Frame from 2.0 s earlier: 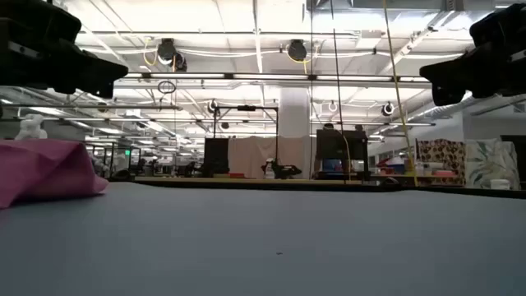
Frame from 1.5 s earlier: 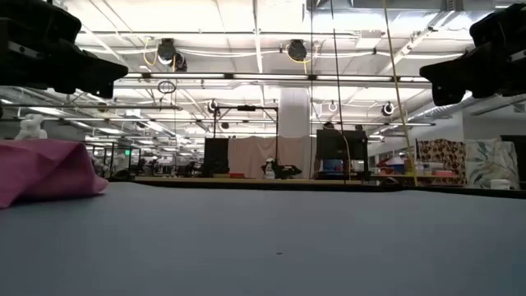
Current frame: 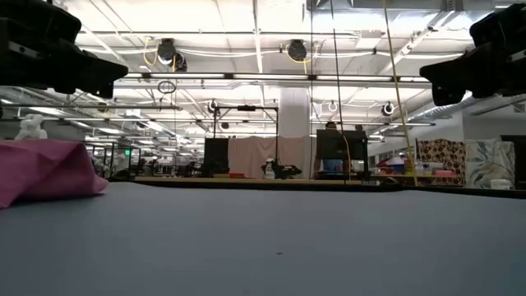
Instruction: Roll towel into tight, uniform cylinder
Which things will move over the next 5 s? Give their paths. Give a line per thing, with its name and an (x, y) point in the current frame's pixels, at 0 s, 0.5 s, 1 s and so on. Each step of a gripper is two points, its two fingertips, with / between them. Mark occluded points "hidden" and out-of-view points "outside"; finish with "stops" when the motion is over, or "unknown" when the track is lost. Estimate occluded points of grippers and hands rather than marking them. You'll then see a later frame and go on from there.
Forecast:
robot's left gripper: (123, 71)/(123, 71) (123, 71)/(123, 71) (123, 71)/(123, 71) (125, 71)/(125, 71) (125, 71)/(125, 71) (126, 65)/(126, 65) (138, 56)/(138, 56) (138, 77)/(137, 71) (81, 135)/(86, 131) (39, 146)/(41, 141) (40, 156)/(36, 153)
robot's right gripper: (423, 79)/(423, 79) (423, 79)/(423, 79) (424, 78)/(424, 78) (422, 23)/(422, 23) outside (385, 15)/(385, 15) (349, 76)/(349, 76) (329, 159)/(329, 159) (310, 191)/(310, 191) stops

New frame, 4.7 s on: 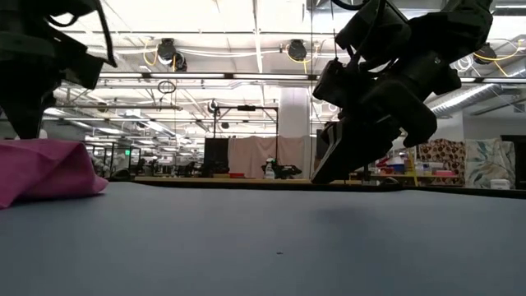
pink towel: (46, 171) (47, 173) (49, 175) (49, 176) (49, 176) (49, 176) (57, 146) (79, 136) (117, 155) (130, 167) (127, 176)
robot's left gripper: (32, 148)/(30, 144) (32, 172)/(31, 172) (118, 129)/(118, 129) outside outside outside (22, 155)/(20, 156) (143, 62)/(142, 63) (207, 67)/(207, 68) (216, 84)/(216, 85) (224, 119)/(224, 121)
robot's right gripper: (310, 191)/(310, 191) (310, 190)/(310, 190) (307, 174)/(307, 174) (326, 169)/(326, 169) (328, 169)/(328, 169) (325, 170)/(325, 170) (323, 166)/(323, 166) (286, 110)/(286, 110) (271, 68)/(272, 70) (262, 120)/(272, 136) (221, 157)/(237, 168)

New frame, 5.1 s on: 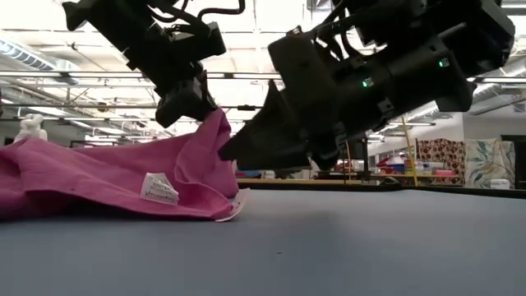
pink towel: (127, 176) (130, 176) (130, 176) (144, 179) (157, 183) (178, 182) (215, 192) (225, 196) (223, 193) (219, 189) (220, 189)
robot's left gripper: (224, 118)/(224, 122) (210, 76)/(210, 85) (174, 85)/(175, 90) (179, 97)/(181, 104) (181, 101)/(183, 109) (180, 103)/(182, 110) (157, 137)/(156, 143) (122, 171)/(121, 177) (114, 176)/(114, 180) (114, 189)/(112, 200) (113, 186)/(109, 200)
robot's right gripper: (219, 164)/(236, 173) (216, 153)/(233, 165) (212, 181)/(230, 187) (198, 182)/(215, 187) (222, 219)/(223, 219) (368, 224)/(368, 224) (468, 218)/(465, 215) (360, 131)/(365, 133) (281, 174)/(288, 171) (281, 208)/(283, 199) (298, 199)/(298, 198)

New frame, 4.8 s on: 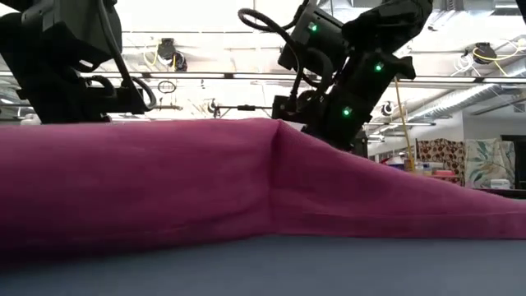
pink towel: (218, 187) (223, 192) (228, 196) (228, 196) (228, 196) (230, 196) (232, 197) (232, 198) (234, 201) (256, 206) (276, 209)
robot's left gripper: (114, 192)/(110, 204) (119, 177)/(116, 192) (137, 163)/(136, 176) (141, 161)/(139, 174) (146, 179)/(141, 190) (135, 192)/(130, 205) (144, 190)/(140, 202) (145, 189)/(140, 202) (146, 188)/(142, 201) (150, 186)/(147, 198) (209, 154)/(211, 162)
robot's right gripper: (290, 205)/(291, 201) (306, 181)/(309, 178) (295, 168)/(302, 165) (340, 206)/(343, 198) (337, 210)/(341, 201) (349, 185)/(353, 178) (302, 193)/(306, 186) (310, 200)/(311, 197) (316, 156)/(316, 156) (347, 162)/(348, 162) (347, 165)/(348, 161)

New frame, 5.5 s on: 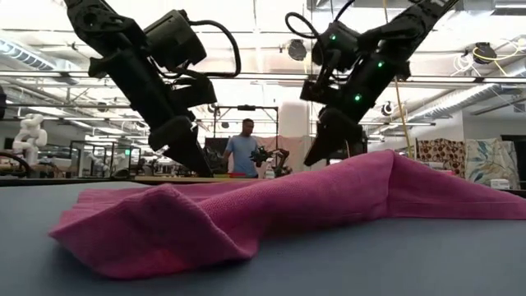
pink towel: (276, 209) (276, 209) (276, 209) (276, 209) (276, 209) (277, 209) (279, 208) (279, 208) (278, 207) (271, 205) (266, 204)
robot's left gripper: (209, 168)/(210, 174) (207, 182)/(206, 190) (207, 195)/(206, 204) (205, 196)/(204, 206) (208, 195)/(207, 204) (209, 195)/(208, 204) (208, 195)/(207, 204) (208, 195)/(207, 204) (211, 190)/(211, 201) (210, 170)/(214, 181) (228, 137)/(226, 136)
robot's right gripper: (303, 169)/(304, 166) (296, 197)/(297, 193) (298, 196)/(298, 196) (303, 171)/(303, 171) (299, 188)/(300, 187) (297, 197)/(299, 194) (299, 196)/(300, 196) (307, 176)/(307, 176) (321, 174)/(322, 173) (359, 157)/(362, 159) (436, 173)/(431, 176)

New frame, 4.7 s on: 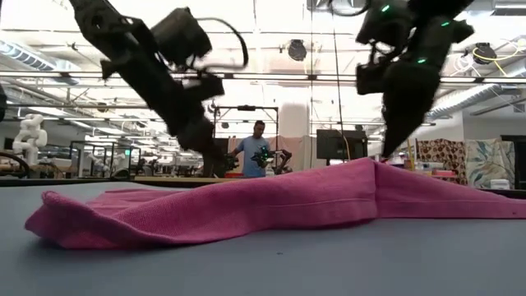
pink towel: (266, 204) (266, 204) (266, 204) (242, 212) stops
robot's left gripper: (217, 147)/(224, 155) (202, 160)/(193, 158) (160, 212)/(151, 221) (156, 185)/(148, 194) (168, 169)/(162, 173) (186, 153)/(181, 155) (189, 150)/(185, 151) (194, 144)/(195, 148) (205, 146)/(210, 150) (177, 163)/(192, 165) (171, 171)/(183, 175)
robot's right gripper: (387, 161)/(387, 164) (445, 172)/(440, 174) (459, 159)/(452, 165) (511, 210)/(499, 211) (486, 192)/(476, 198) (426, 175)/(422, 182) (399, 175)/(399, 181) (373, 176)/(377, 174) (349, 171)/(355, 166) (333, 162)/(338, 156) (329, 152)/(334, 153)

